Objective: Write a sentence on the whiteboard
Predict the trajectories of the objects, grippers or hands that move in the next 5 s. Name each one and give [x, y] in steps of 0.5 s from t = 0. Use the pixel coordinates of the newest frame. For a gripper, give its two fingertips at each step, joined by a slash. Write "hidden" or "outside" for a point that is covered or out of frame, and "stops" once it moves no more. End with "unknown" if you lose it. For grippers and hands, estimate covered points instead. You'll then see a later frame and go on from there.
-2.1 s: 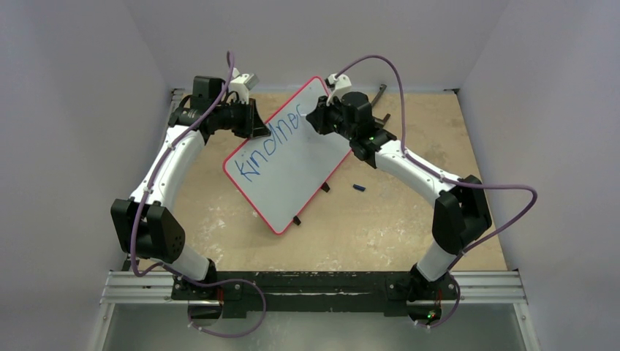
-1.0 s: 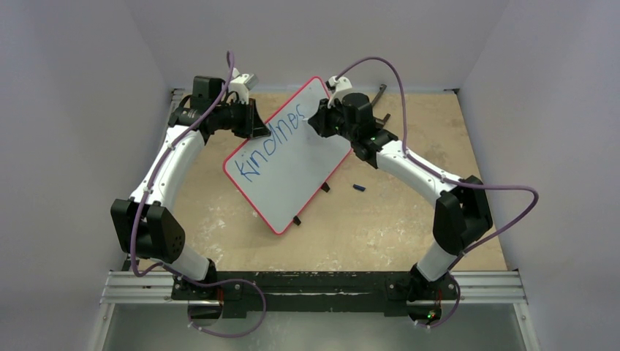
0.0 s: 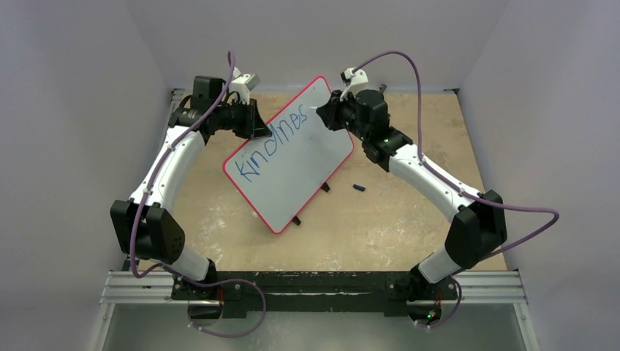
white marker pen: [322, 112] [322, 103] [319, 102] [316, 104] [317, 110] [319, 111] [321, 114] [321, 116] [322, 117] [329, 127] [315, 161]
robot's right gripper: [320, 109]/[322, 109] [320, 100]/[322, 100] [316, 99]/[318, 99] [313, 101]/[315, 101] [314, 108]/[316, 108] [317, 108]/[320, 108] [319, 113]/[321, 113] [317, 115]/[319, 114] [319, 113]/[321, 113] [328, 126]/[330, 125] [310, 162]/[312, 161]

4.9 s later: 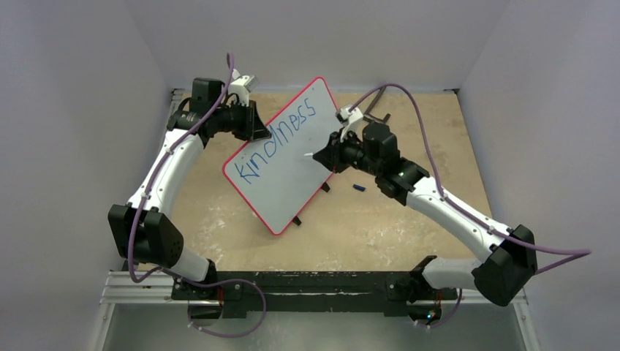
white marker pen: [317, 156] [298, 193] [282, 203] [274, 199] [268, 198] [263, 205] [262, 210] [268, 209] [274, 209] [279, 198] [274, 190]
robot's right gripper: [315, 155]/[316, 154] [297, 191]/[298, 190] [280, 201]/[281, 199] [272, 196]/[273, 194] [265, 194]/[267, 192] [258, 203]/[259, 201] [258, 209]/[259, 207] [265, 211]/[267, 209] [274, 202]/[276, 200] [278, 192]/[280, 191] [272, 184]/[274, 182]

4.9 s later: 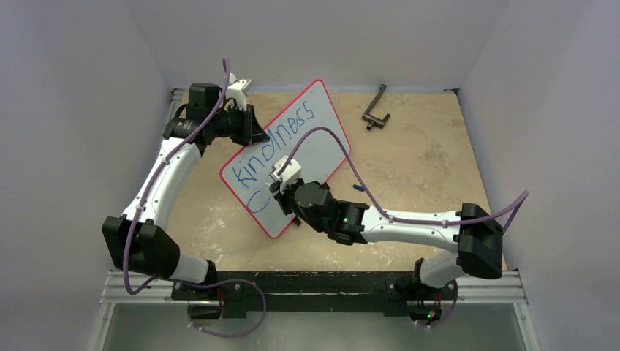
white marker pen: [274, 191] [269, 184] [267, 189] [273, 196] [277, 201] [283, 205] [276, 198] [270, 192] [275, 193] [281, 195] [285, 198]
robot's right gripper: [272, 186]/[274, 184] [268, 179]/[270, 178] [265, 182]/[267, 180] [272, 191]/[274, 190] [274, 194]/[276, 193] [282, 202]/[284, 201] [274, 194]/[276, 192] [267, 185]/[269, 183] [272, 179]/[274, 178] [281, 189]/[283, 187] [284, 192]/[286, 191]

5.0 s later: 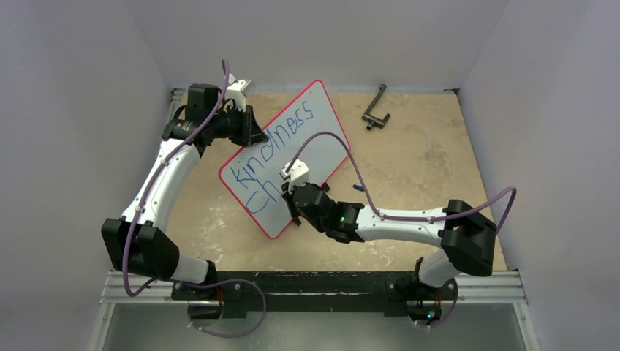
white marker pen: [285, 199] [289, 192] [302, 175] [304, 175] [301, 174] [293, 174] [286, 175] [284, 178] [286, 181] [288, 178] [287, 172]
robot's right gripper: [285, 192]/[286, 191] [287, 186]/[289, 185] [300, 171]/[302, 170] [301, 170]/[303, 169] [299, 170]/[301, 169] [291, 175]/[293, 174] [283, 170]/[285, 169] [281, 177]/[283, 176] [286, 178]/[288, 177] [286, 173]/[288, 172] [285, 167]/[287, 166]

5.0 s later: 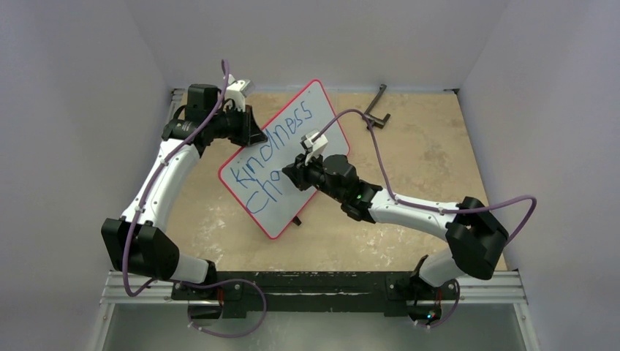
white marker pen: [287, 172] [293, 177] [299, 178] [292, 162] [290, 163] [294, 167] [298, 174] [292, 162] [294, 157] [299, 161] [305, 161]
robot's right gripper: [285, 167]/[286, 166] [294, 175]/[295, 174] [296, 174]/[298, 173] [289, 158]/[291, 157] [288, 159]/[290, 158] [291, 163]/[293, 162] [296, 170]/[298, 169] [288, 157]/[290, 156] [292, 151]/[294, 150] [299, 160]/[301, 159] [301, 159]/[303, 158]

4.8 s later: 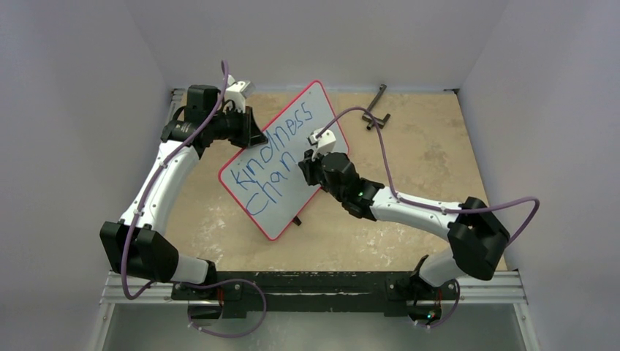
white marker pen: [302, 166] [309, 152] [313, 146] [306, 146] [303, 150] [305, 155] [304, 145] [310, 155] [314, 163] stops
robot's right gripper: [300, 162]/[303, 161] [307, 147]/[309, 146] [311, 141]/[313, 141] [303, 141]/[305, 140] [299, 146]/[301, 145] [302, 152]/[304, 151] [301, 140]/[303, 140] [305, 149]/[307, 148] [311, 161]/[313, 160] [309, 163]/[311, 162] [305, 165]/[307, 164]

